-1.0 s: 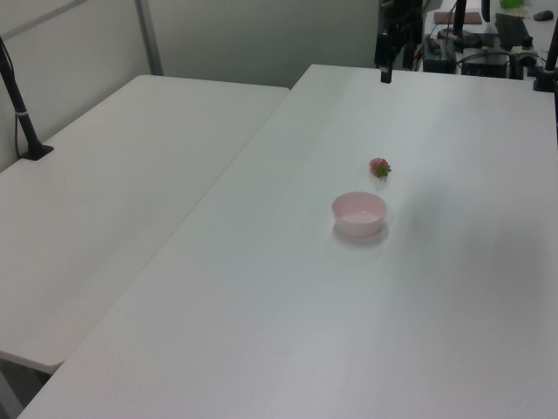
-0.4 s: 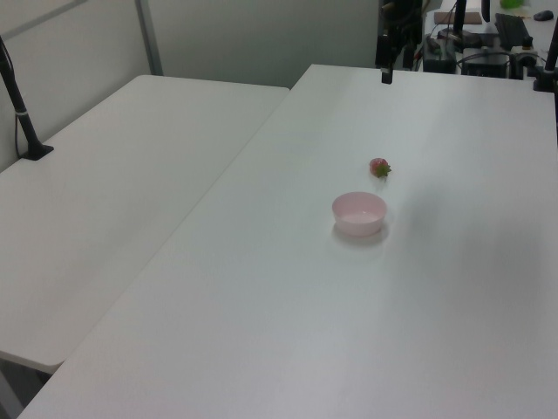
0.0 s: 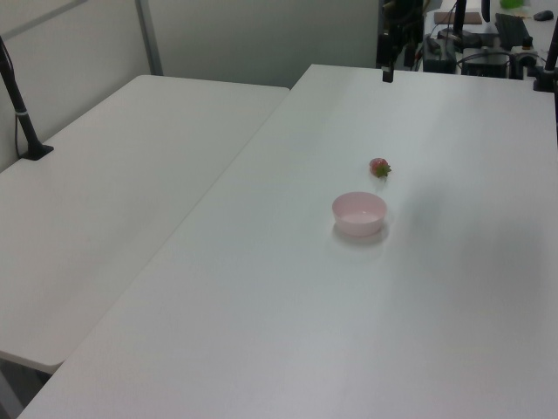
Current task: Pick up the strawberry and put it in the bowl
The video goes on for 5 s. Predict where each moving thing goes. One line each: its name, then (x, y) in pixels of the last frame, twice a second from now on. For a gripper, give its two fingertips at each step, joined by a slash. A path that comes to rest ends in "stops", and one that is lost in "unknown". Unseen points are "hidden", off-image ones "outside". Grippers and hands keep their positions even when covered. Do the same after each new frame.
gripper: (408, 67)/(389, 82) (409, 63)/(389, 77) (406, 65)/(385, 80) (405, 64)/(385, 79) (404, 63)/(385, 77) (403, 66)/(385, 80) (400, 73)/(382, 87) (392, 95)/(369, 109) (386, 128)/(365, 138) (388, 146)/(371, 155) (389, 157)/(373, 165)

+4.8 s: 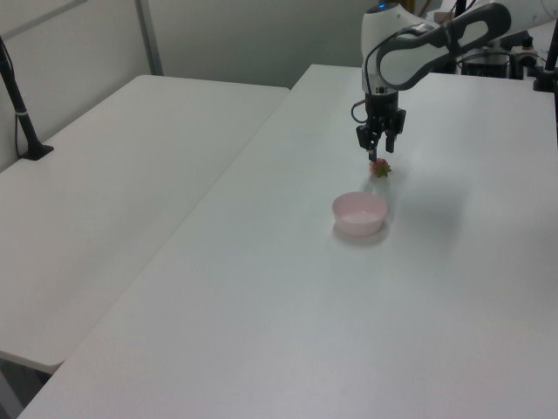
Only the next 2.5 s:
red strawberry: (379, 168) (379, 166) (372, 167) (356, 149) (350, 182) (365, 208)
gripper: (389, 153)/(374, 161) (384, 163)/(373, 168) (376, 163)/(365, 169) (360, 142)/(349, 148) (352, 180)/(342, 189) (362, 177)/(343, 197)

